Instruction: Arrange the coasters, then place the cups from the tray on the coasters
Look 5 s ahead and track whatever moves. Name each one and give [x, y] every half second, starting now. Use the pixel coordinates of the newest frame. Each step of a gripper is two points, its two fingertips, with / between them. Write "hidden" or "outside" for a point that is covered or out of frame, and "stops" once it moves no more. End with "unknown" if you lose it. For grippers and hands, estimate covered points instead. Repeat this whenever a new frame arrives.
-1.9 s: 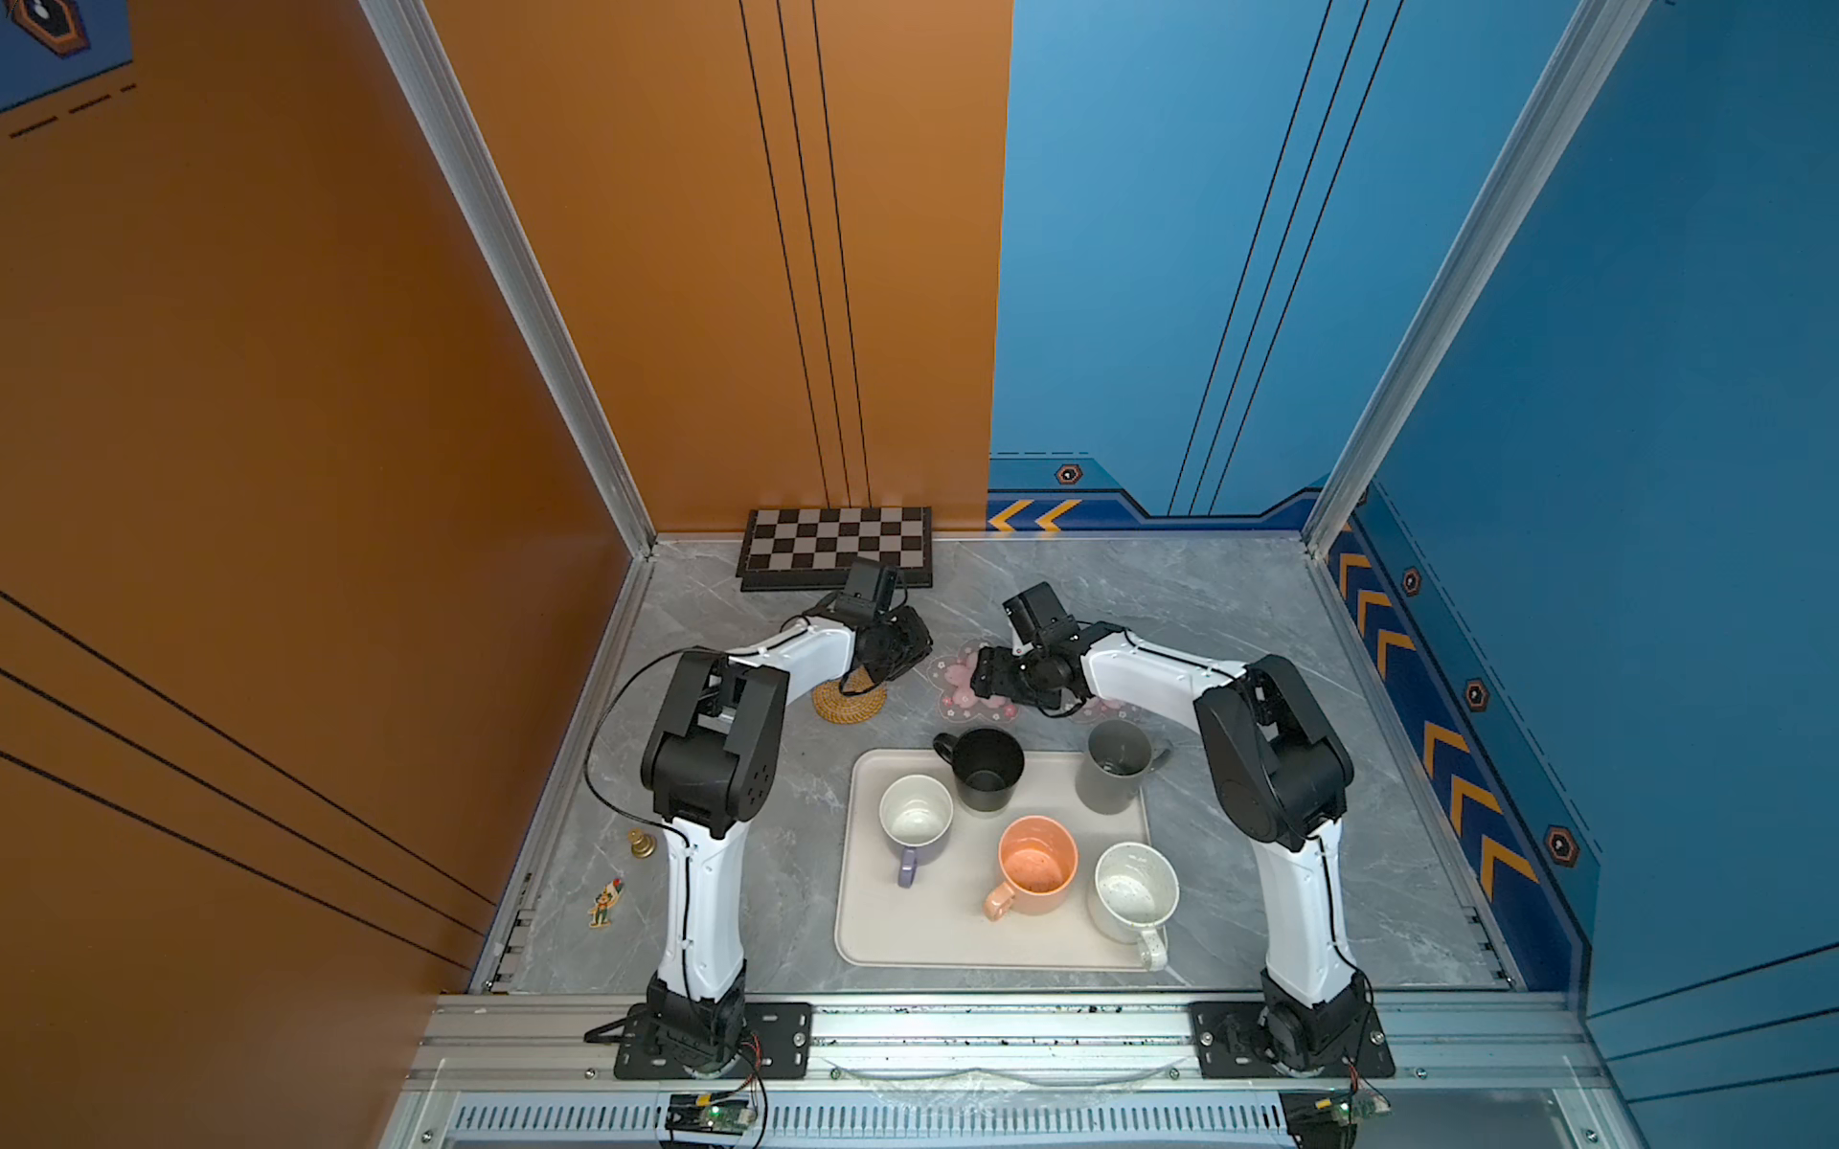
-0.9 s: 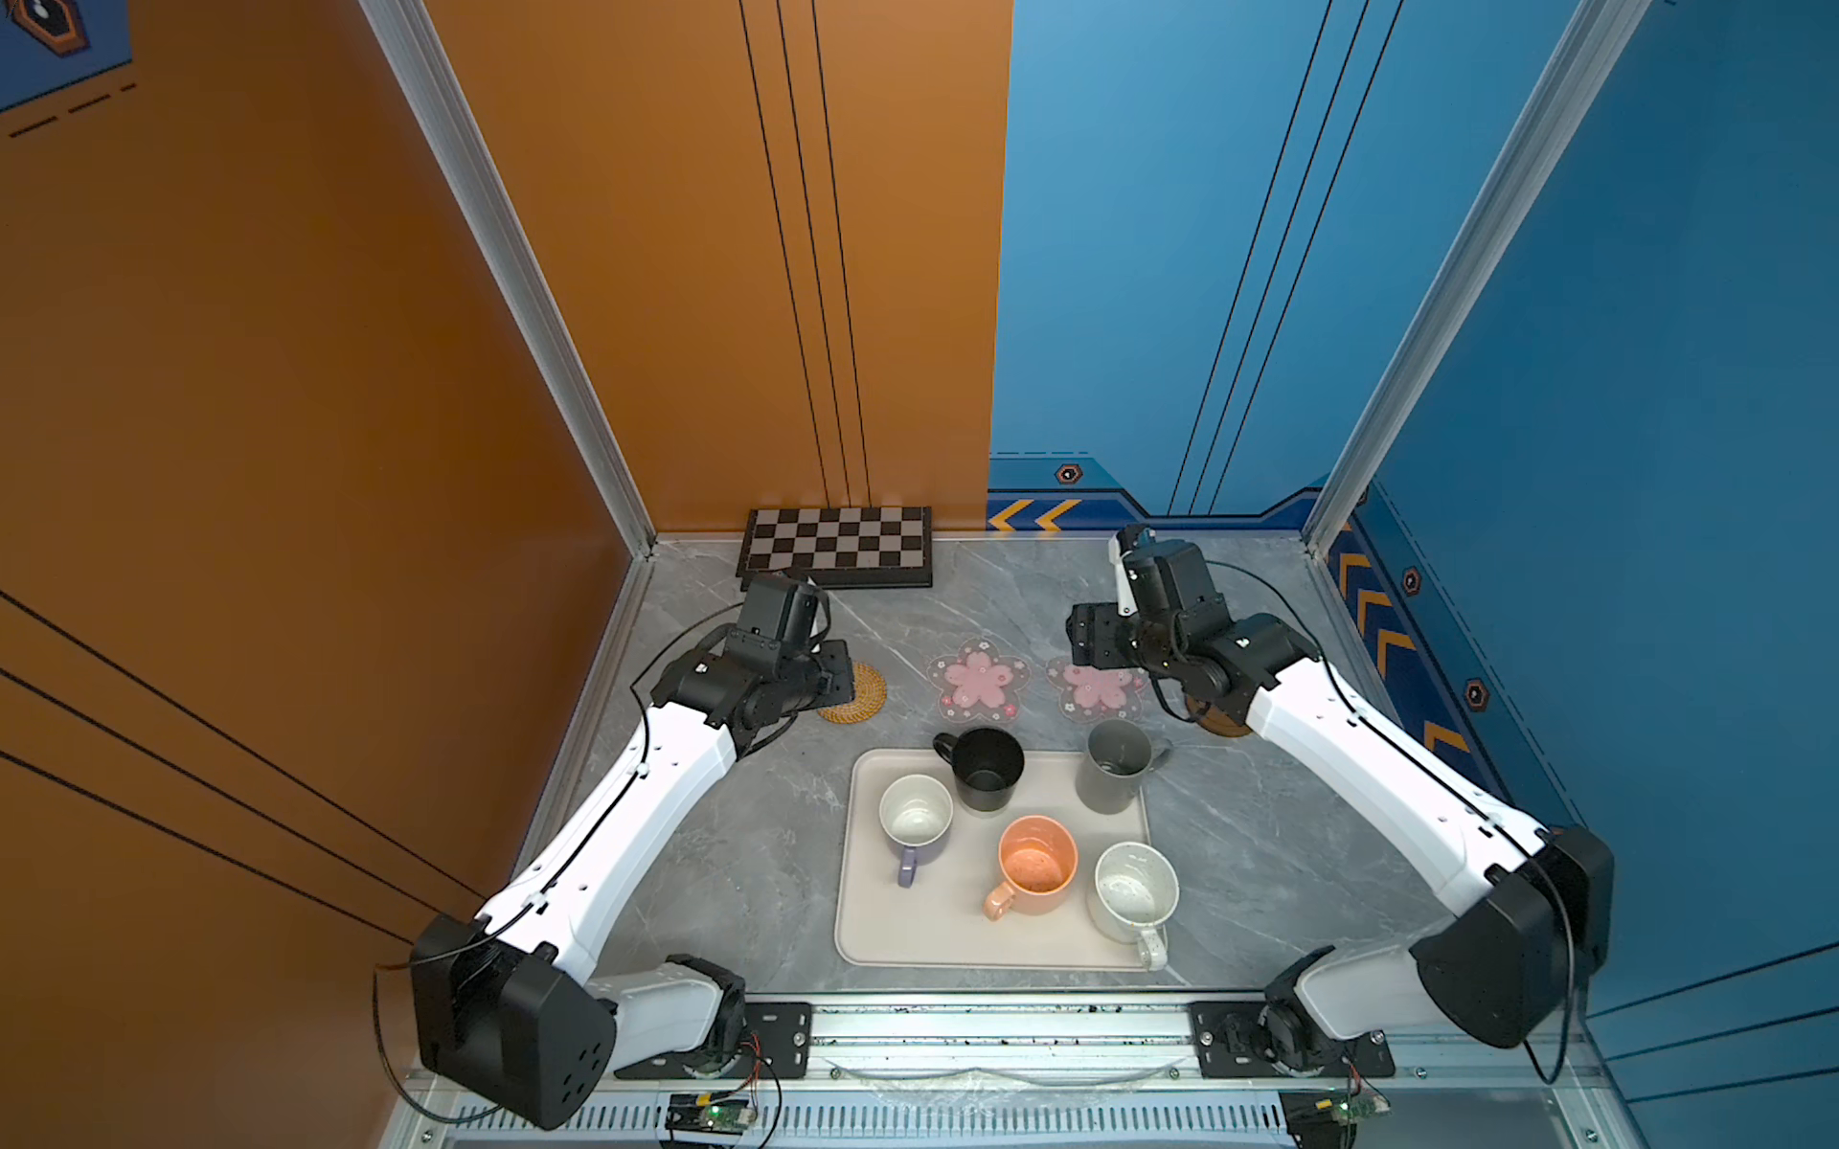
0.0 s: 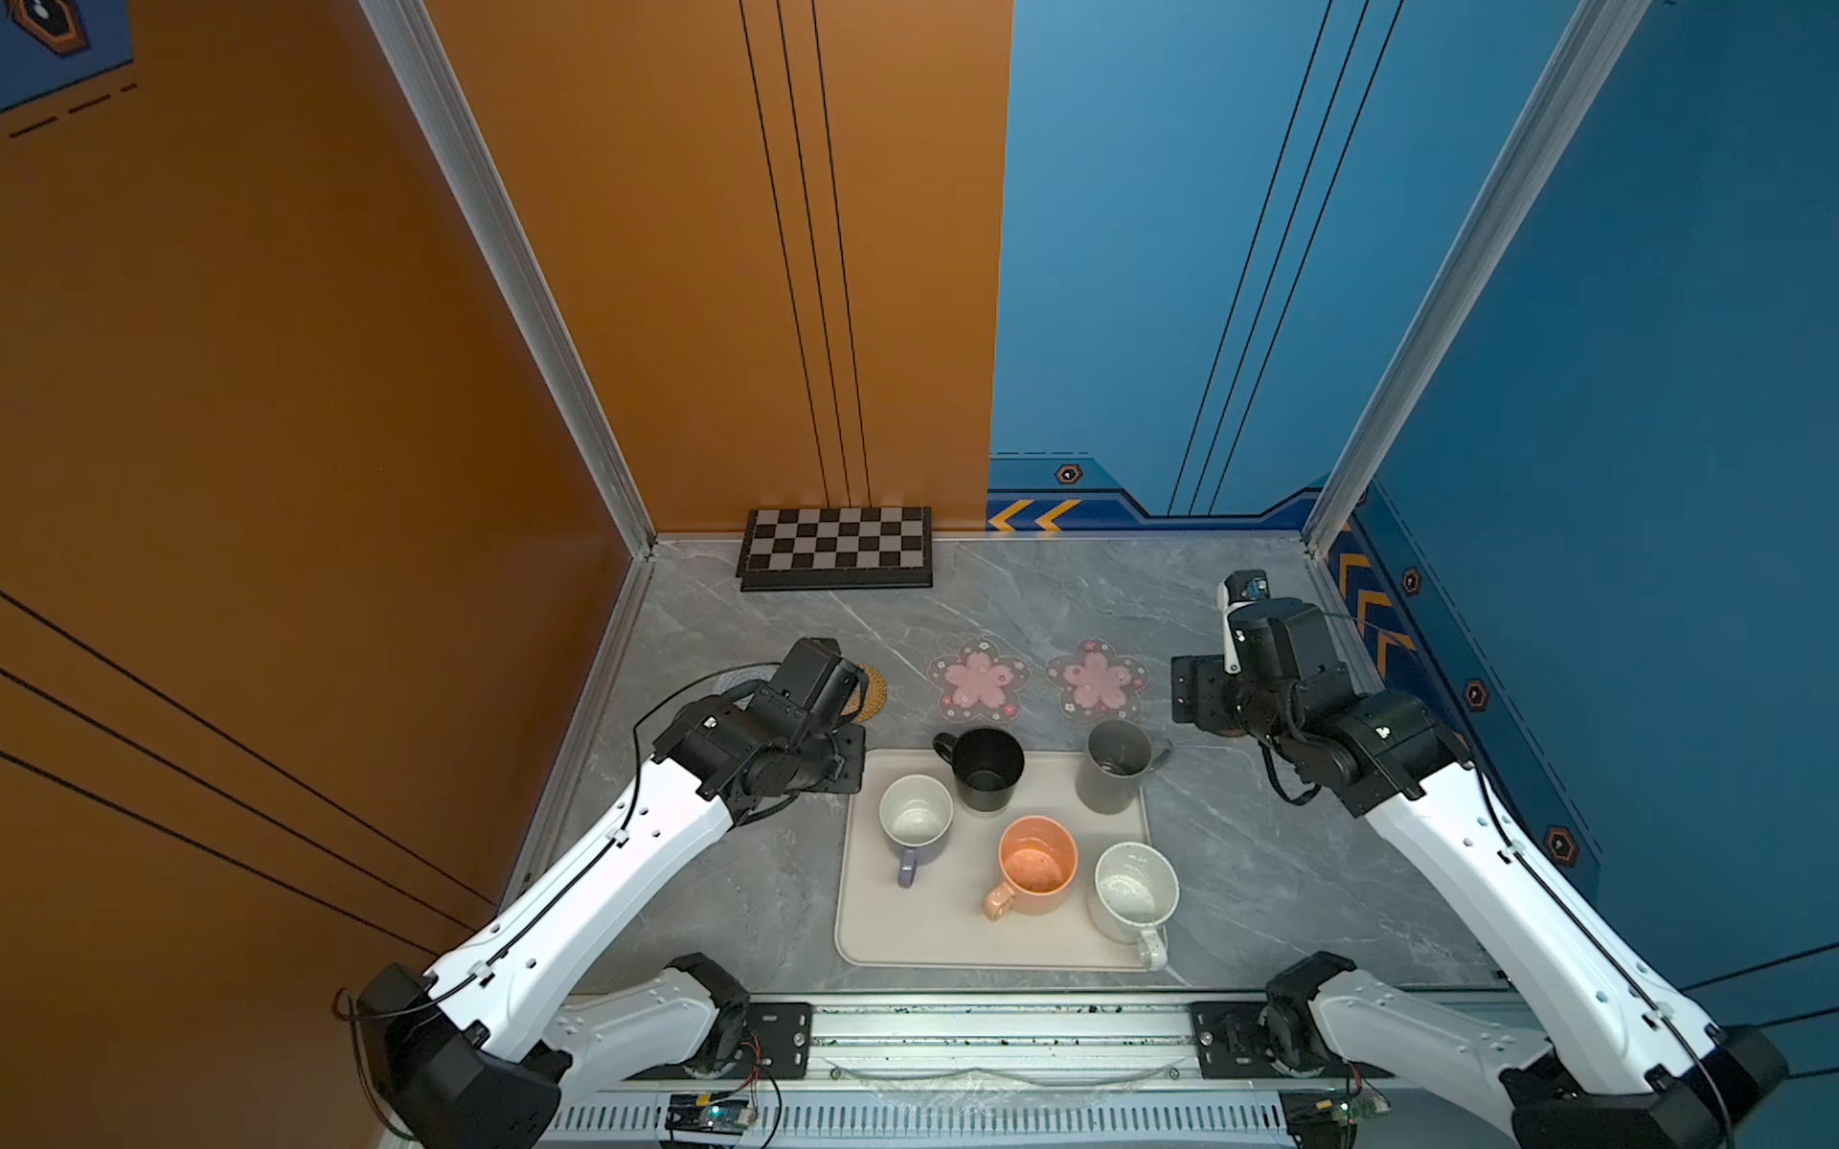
robot's left gripper: [830, 757]/[850, 758] [851, 835]/[872, 840] [873, 879]/[898, 886] [884, 878]/[910, 884] [892, 877]/[919, 882] [901, 868]/[927, 871] [899, 868]/[919, 869] [907, 866]/[918, 867] [897, 864]/[909, 865] [874, 855]/[886, 856] [860, 832]/[872, 832]

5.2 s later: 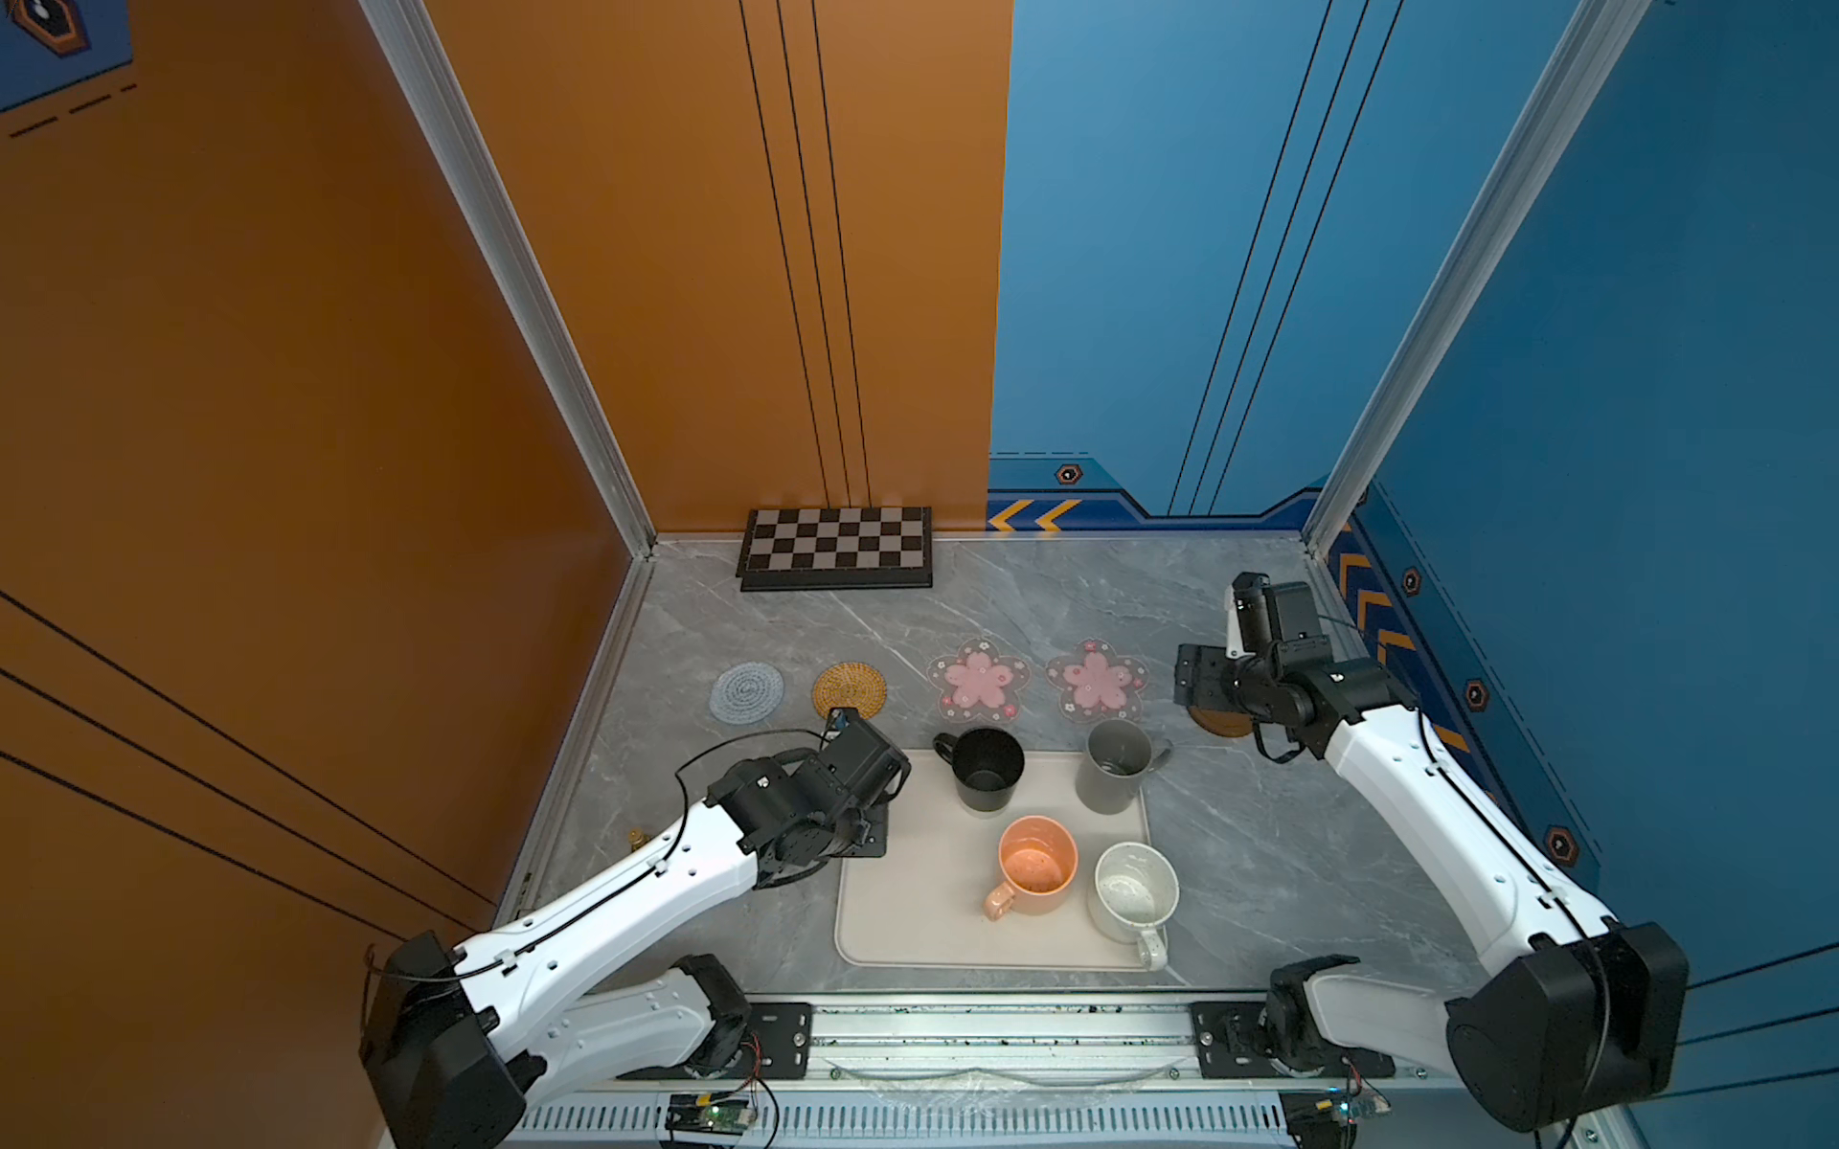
lavender mug with white interior: hidden hidden hidden [762, 698] [744, 678] stops
robot's left gripper: [851, 821]/[863, 822] [810, 798]/[822, 798] [778, 777]/[790, 775] [764, 748]/[776, 746] [736, 729]/[748, 727] [731, 708]/[743, 707] stops
robot's right gripper: [1178, 671]/[1248, 679] [1158, 672]/[1225, 681] [1126, 662]/[1189, 667] [1114, 655]/[1176, 658] [1103, 642]/[1165, 645] stops

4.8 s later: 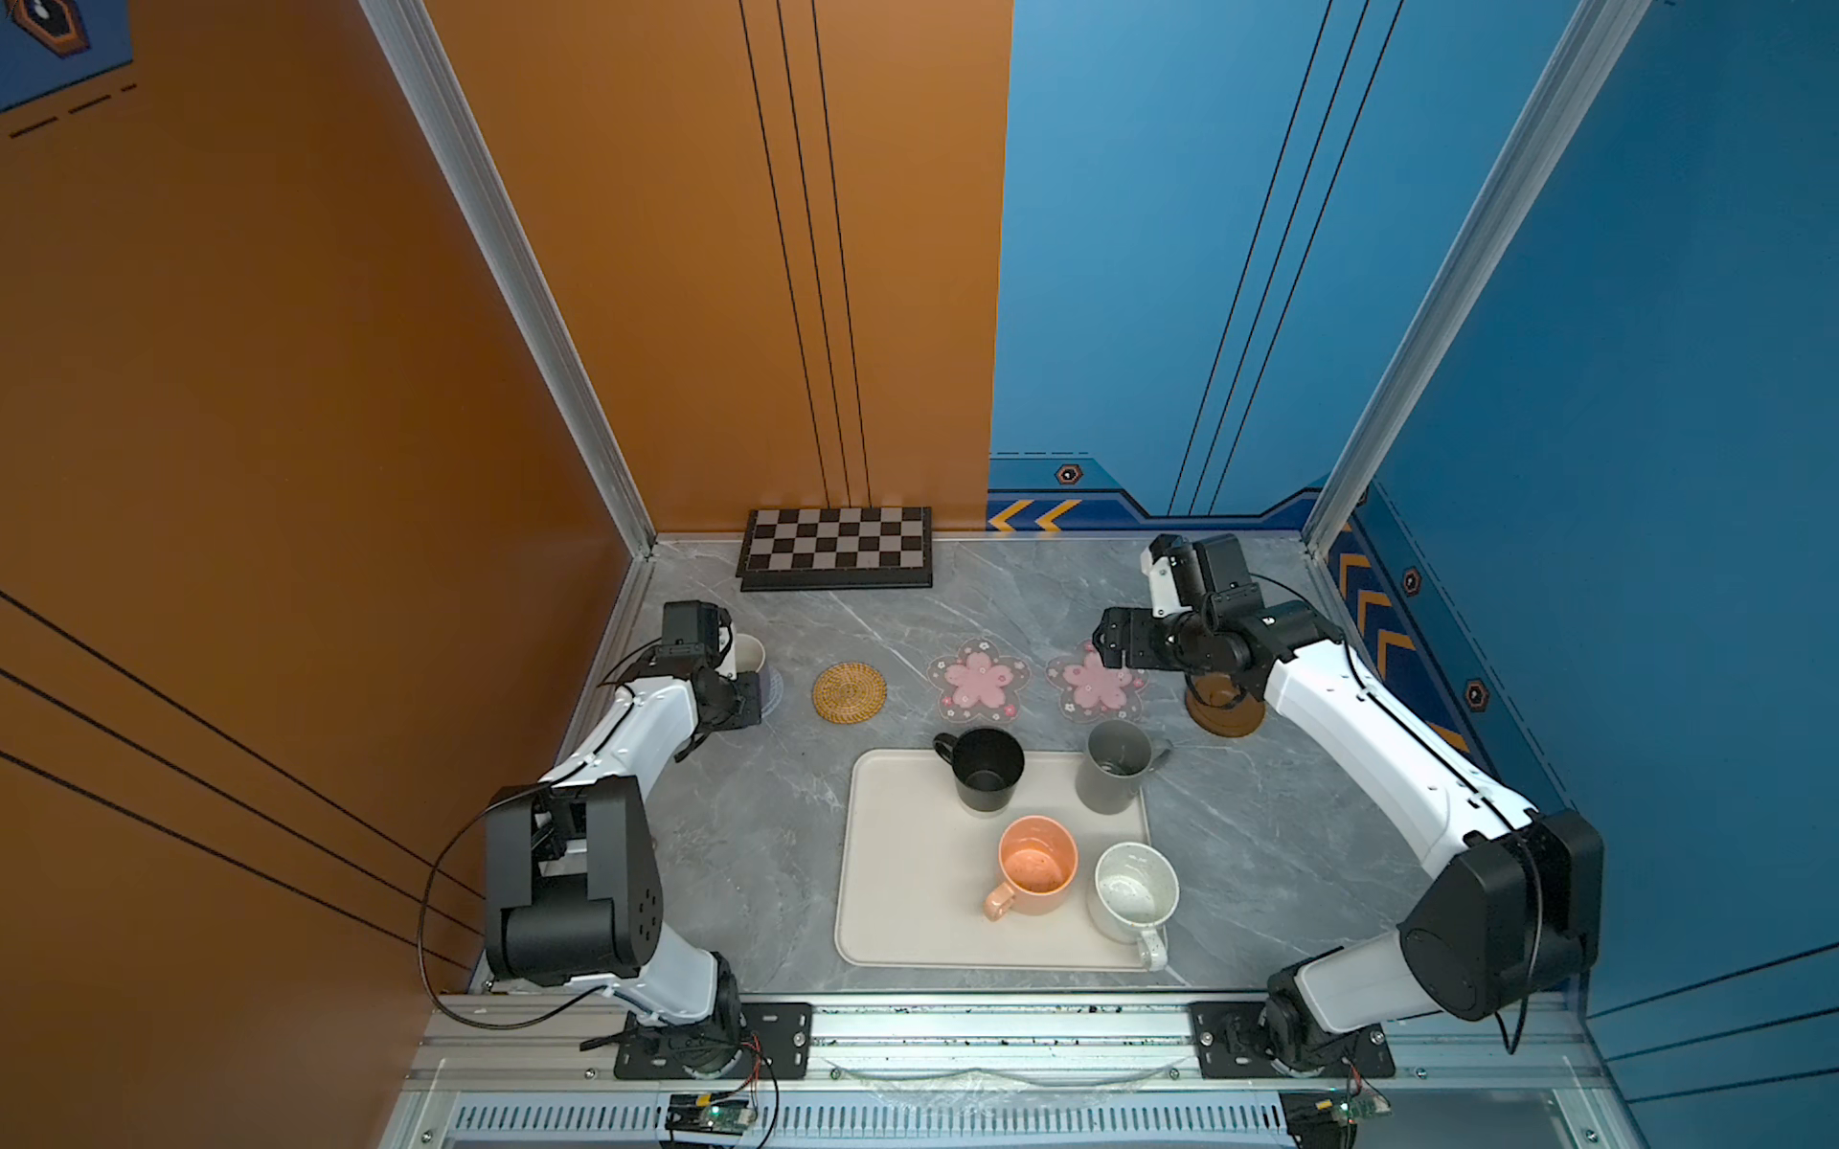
robot's left gripper: [733, 709]/[744, 708] [735, 704]/[746, 703] [736, 705]/[747, 703] [737, 706]/[747, 705] [736, 706]/[746, 705] [730, 705]/[749, 702] [713, 701]/[742, 696] [710, 700]/[742, 694] [752, 694]/[783, 692] [770, 694]/[802, 694] [772, 692]/[803, 692]
robot's right gripper: [1095, 639]/[1158, 642] [1094, 641]/[1157, 643] [1095, 645]/[1158, 648] [1096, 647]/[1159, 650] [1095, 655]/[1158, 657] [1099, 662]/[1163, 664] [1112, 677]/[1178, 677] [1150, 694]/[1221, 700] [1168, 726]/[1236, 738] [1164, 760]/[1232, 771] [1156, 781]/[1225, 790]

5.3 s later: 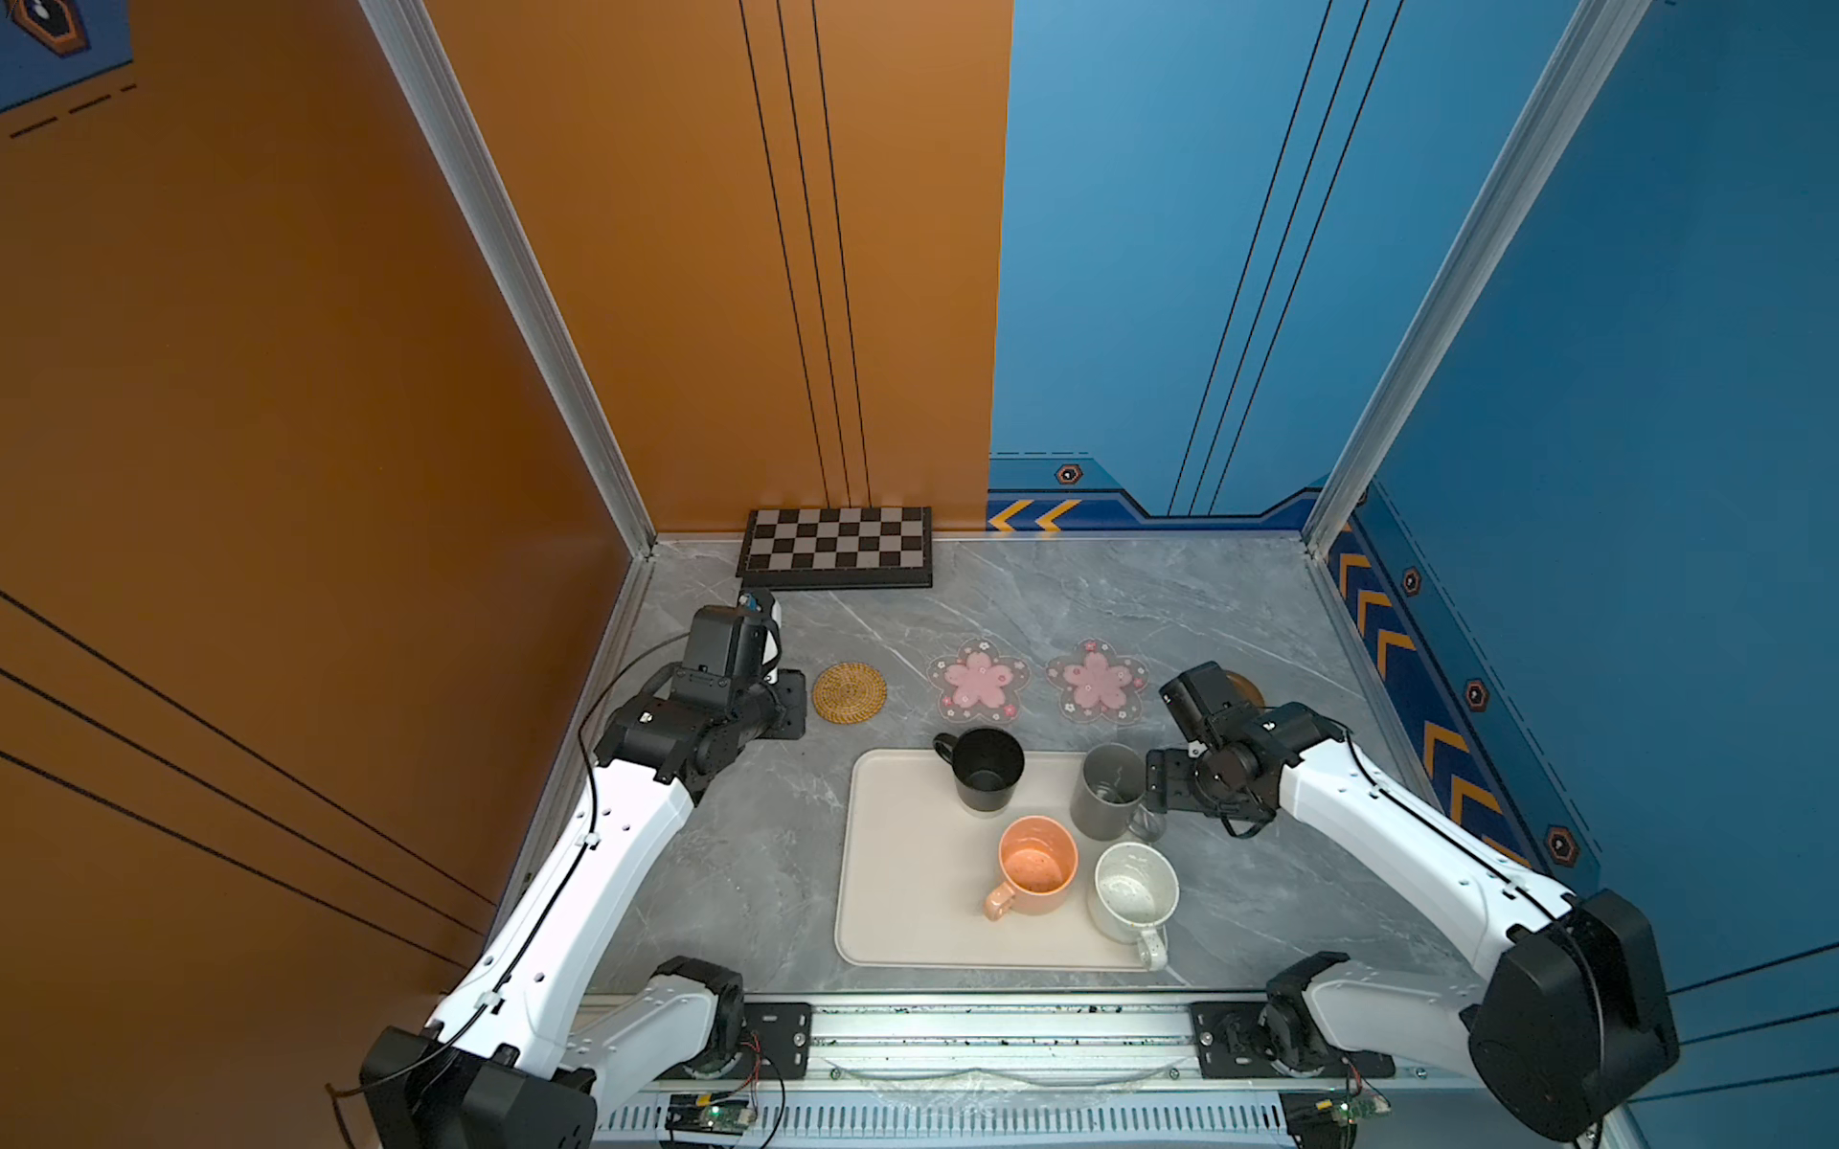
gray mug: [1112, 790] [1110, 792] [1109, 793] [1109, 793] [1109, 789] [1109, 786] [1109, 783] [1108, 766] [1122, 729] [1166, 694] [1219, 681]
robot's left gripper: [768, 692]/[800, 693] [769, 698]/[802, 699] [768, 698]/[802, 699] [769, 699]/[803, 700] [770, 699]/[804, 700] [771, 700]/[805, 701] [772, 709]/[806, 710] [780, 715]/[813, 716] [788, 715]/[820, 717] [796, 714]/[827, 715] [805, 695]/[835, 696]
robot's right gripper: [1156, 793]/[1227, 801] [1156, 785]/[1225, 785] [1140, 815]/[1197, 806] [1125, 829]/[1175, 820] [1112, 828]/[1150, 820] [1116, 827]/[1139, 822] [1117, 824]/[1126, 822] [1116, 807]/[1125, 804] [1127, 763]/[1135, 761] [1169, 724]/[1179, 722] [1220, 713]/[1229, 713]

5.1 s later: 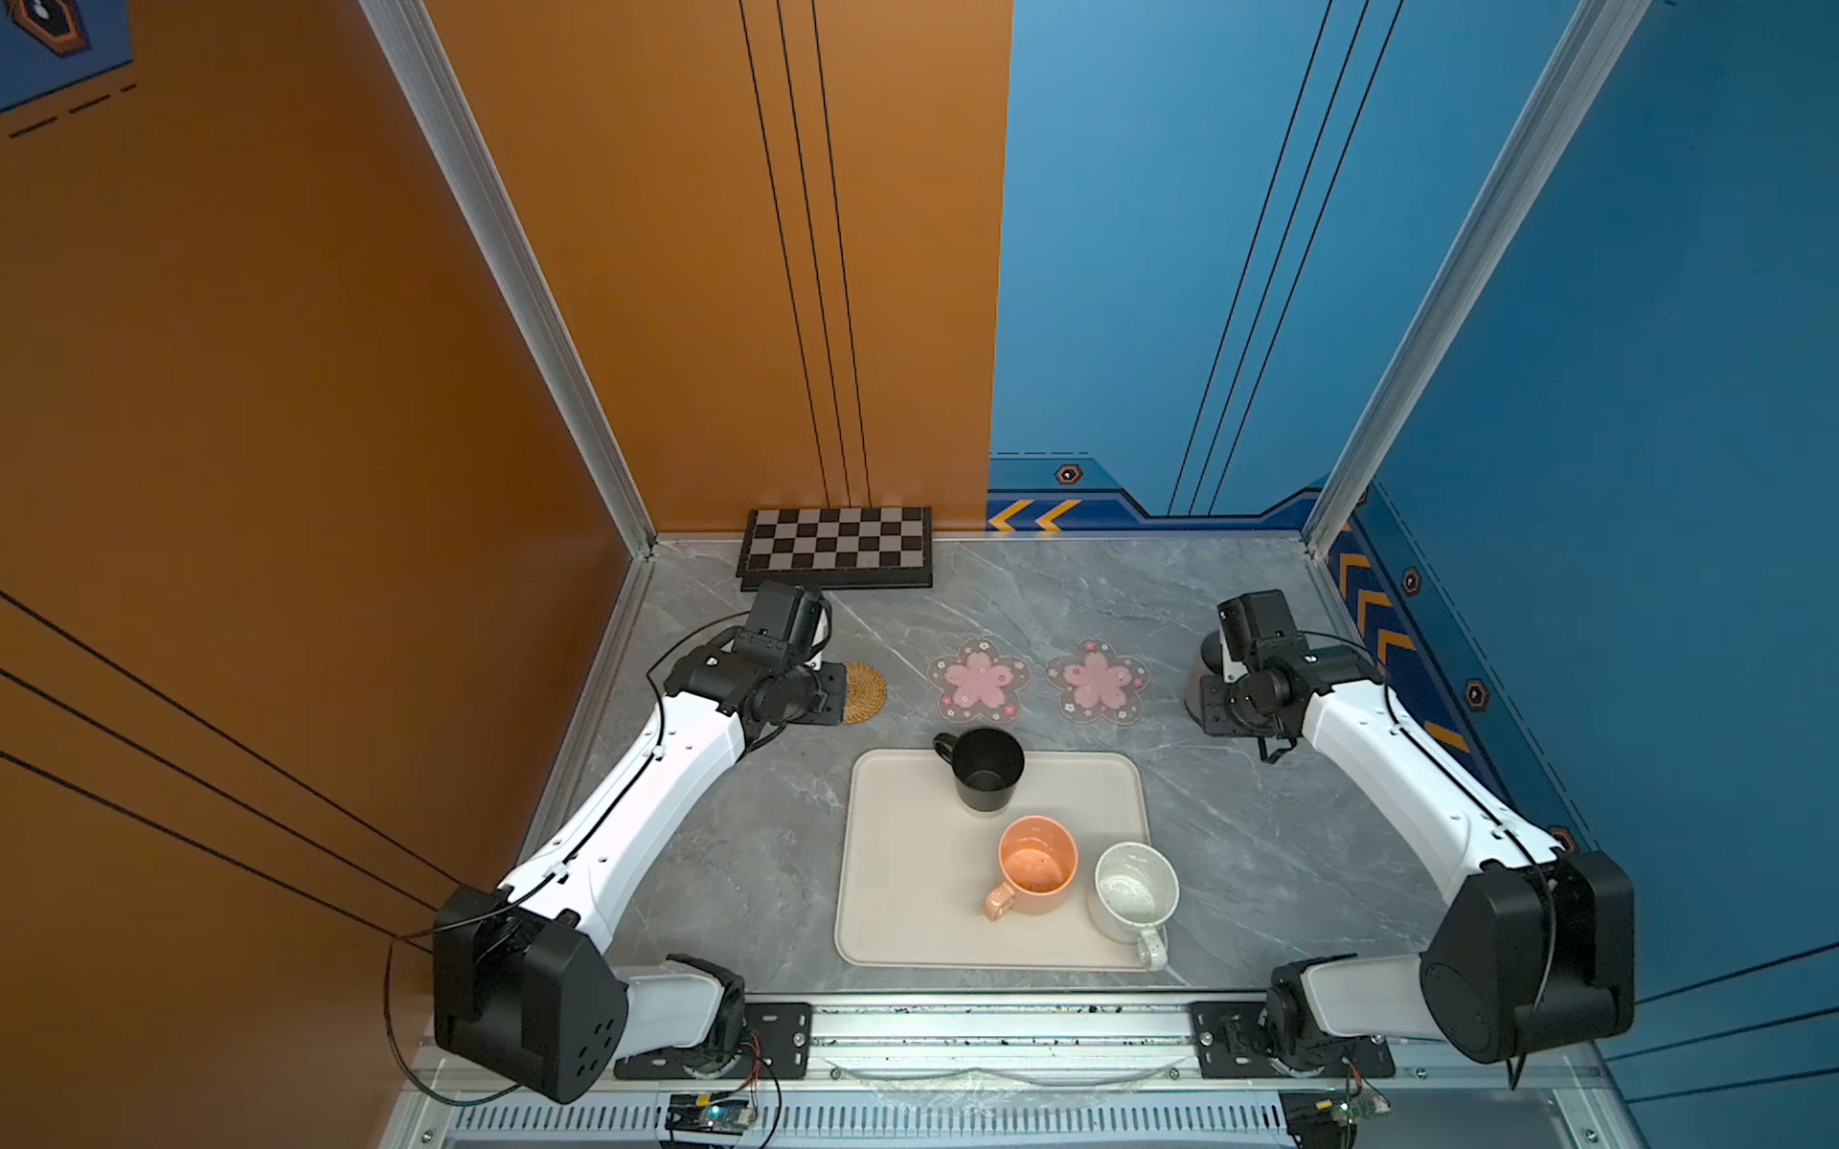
robot's left gripper: [808, 693]/[838, 695] [825, 686]/[854, 688] [839, 680]/[868, 683] [857, 668]/[885, 672] [866, 670]/[894, 674] [871, 673]/[899, 677] [873, 673]/[901, 678] [872, 673]/[900, 677] [866, 681]/[894, 686] stops
robot's right gripper: [1225, 713]/[1235, 713] [1242, 705]/[1251, 705] [1240, 708]/[1249, 708] [1245, 715]/[1254, 715] [1242, 710]/[1251, 710] [1242, 711]/[1251, 711] [1237, 707]/[1256, 708] [1235, 707]/[1258, 708] [1240, 711]/[1269, 713] stops

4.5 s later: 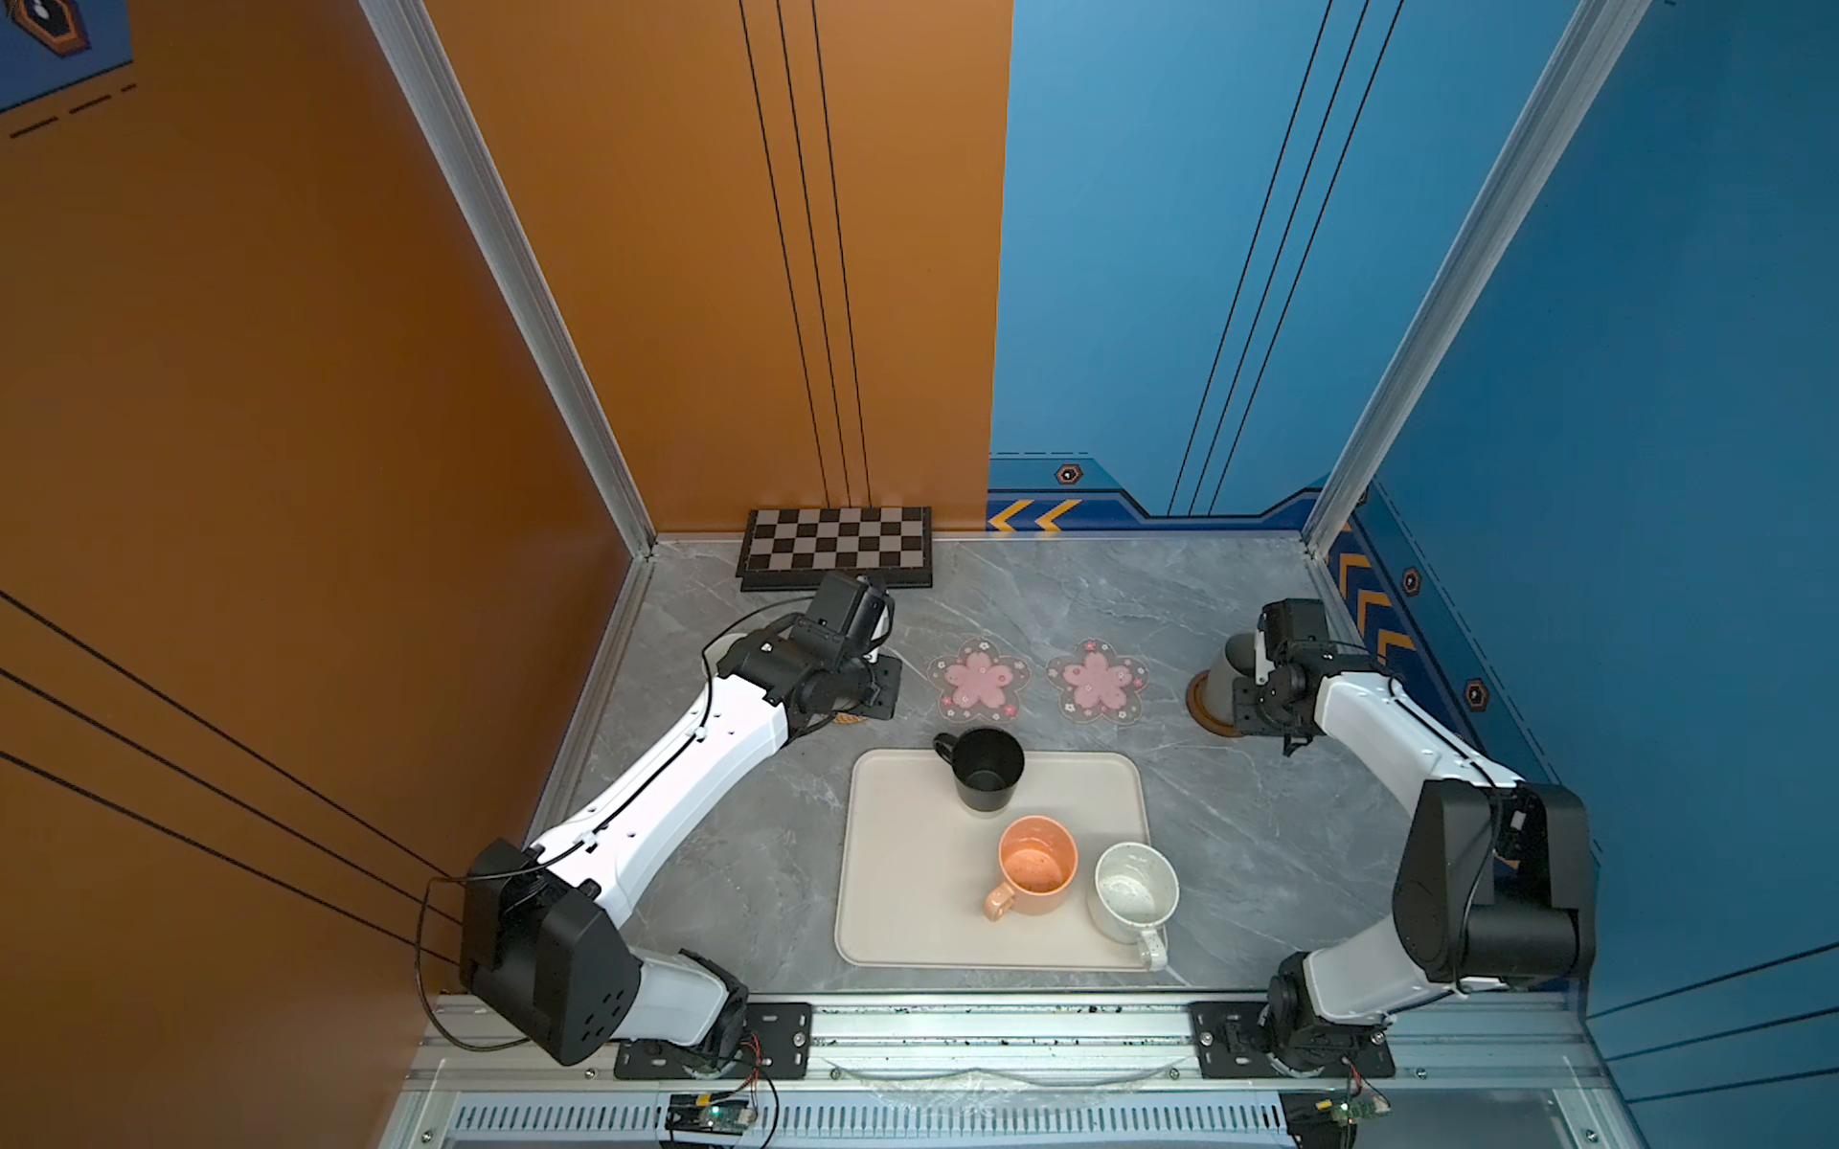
robot's left gripper: [862, 682]/[891, 687] [864, 692]/[893, 698] [889, 718]/[916, 724] [913, 724]/[939, 729] [913, 734]/[939, 739] [917, 747]/[943, 752] [925, 724]/[951, 729] [936, 727]/[962, 732] [925, 754]/[952, 759] [932, 773]/[959, 780] [912, 783]/[940, 792]
robot's right gripper: [1248, 716]/[1278, 718] [1245, 719]/[1277, 719] [1237, 691]/[1280, 691] [1249, 692]/[1300, 693] [1237, 696]/[1288, 697] [1224, 701]/[1274, 700] [1219, 702]/[1269, 700] [1218, 704]/[1268, 701] [1210, 707]/[1259, 704] stops

